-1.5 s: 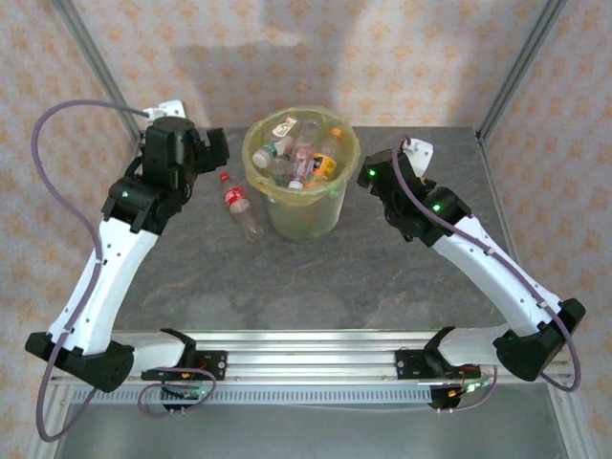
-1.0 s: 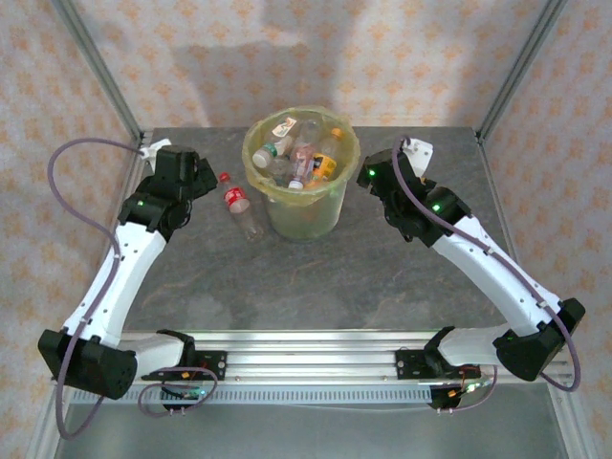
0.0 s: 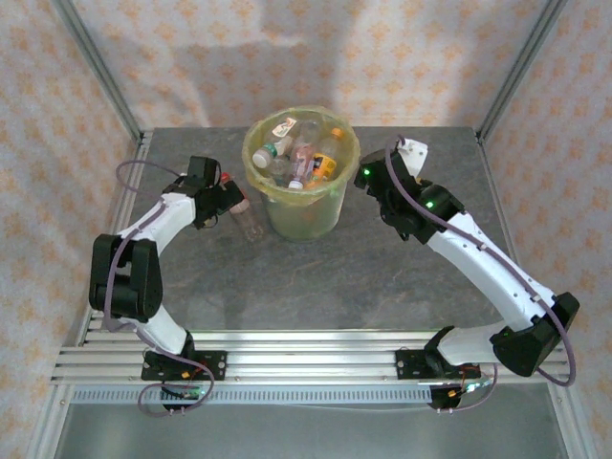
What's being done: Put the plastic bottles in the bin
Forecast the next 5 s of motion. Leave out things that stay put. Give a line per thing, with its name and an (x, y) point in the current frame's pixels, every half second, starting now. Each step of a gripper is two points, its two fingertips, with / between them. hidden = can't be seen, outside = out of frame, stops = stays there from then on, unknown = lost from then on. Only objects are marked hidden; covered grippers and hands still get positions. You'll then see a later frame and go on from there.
clear cola bottle with red label and cap: (242, 209) (240, 210) (238, 210) (232, 212) (223, 205) (206, 172) (222, 142) (281, 127) (318, 123) (318, 138) (318, 149)
robot's left gripper: (207, 215)/(234, 197) (219, 217)/(245, 201) (223, 221)/(247, 206) (225, 222)/(242, 211) (216, 216)/(230, 209) (194, 188)/(211, 182) (203, 146)/(223, 143) (264, 119)/(283, 122) (303, 134)/(320, 143) (296, 145)/(313, 155) (292, 146)/(315, 163)
robot's right gripper: (372, 167)/(411, 181) (371, 167)/(410, 181) (371, 167)/(410, 181) (371, 167)/(410, 181) (371, 167)/(410, 181) (371, 167)/(410, 181) (371, 167)/(410, 181) (371, 167)/(410, 181) (379, 164)/(418, 179) (383, 150)/(423, 165) (366, 127)/(408, 138)

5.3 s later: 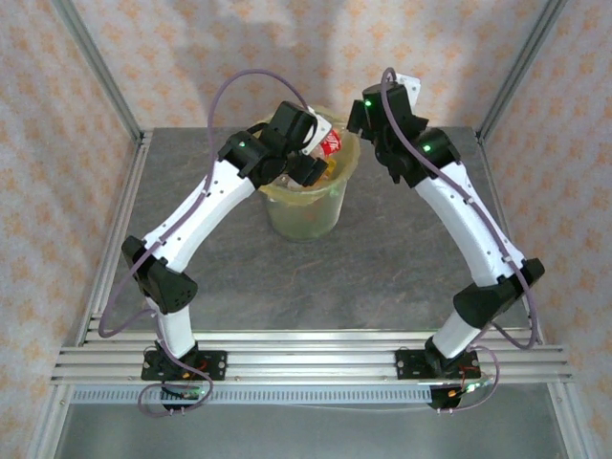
clear cola bottle with red label and cap: (319, 151) (315, 151) (313, 151) (312, 138) (317, 133) (320, 142) (319, 151) (318, 151) stops
robot's left gripper: (290, 145)/(315, 165) (283, 144)/(307, 163) (288, 150)/(302, 163) (288, 139)/(302, 150) (295, 137)/(311, 142) (302, 151)/(317, 156) (288, 155)/(313, 168) (282, 152)/(315, 168) (269, 148)/(305, 162) (270, 152)/(302, 164) (270, 152)/(299, 163)
robot's right gripper: (364, 111)/(406, 121) (353, 121)/(394, 128) (346, 136)/(386, 141) (347, 140)/(386, 145) (356, 130)/(397, 137) (358, 130)/(399, 138) (356, 122)/(397, 129) (349, 103)/(388, 112) (334, 115)/(368, 122) (326, 121)/(353, 127) (327, 121)/(362, 127)

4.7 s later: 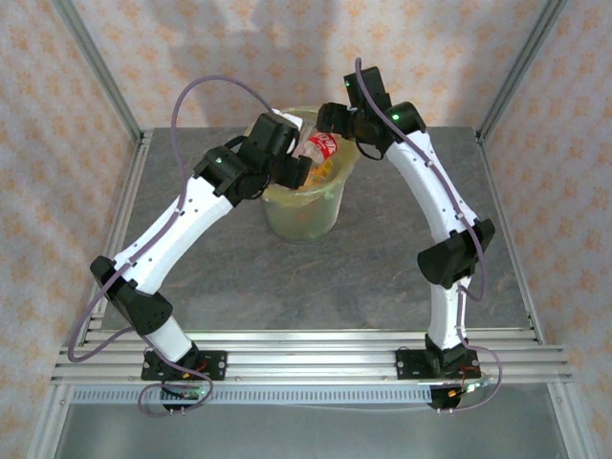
robot's left gripper: (270, 152)/(300, 163) (269, 152)/(300, 162) (217, 144)/(262, 148) (142, 200)/(183, 182) (136, 239)/(170, 216) (144, 246)/(177, 226) (158, 236)/(191, 222) (167, 225)/(200, 215) (176, 219)/(210, 212) stops
robot's right gripper: (324, 121)/(354, 127) (332, 117)/(370, 124) (359, 126)/(399, 133) (396, 177)/(436, 189) (409, 209)/(446, 219) (428, 213)/(462, 228) (428, 211)/(461, 225) (424, 212)/(457, 224) (418, 210)/(450, 220) stops

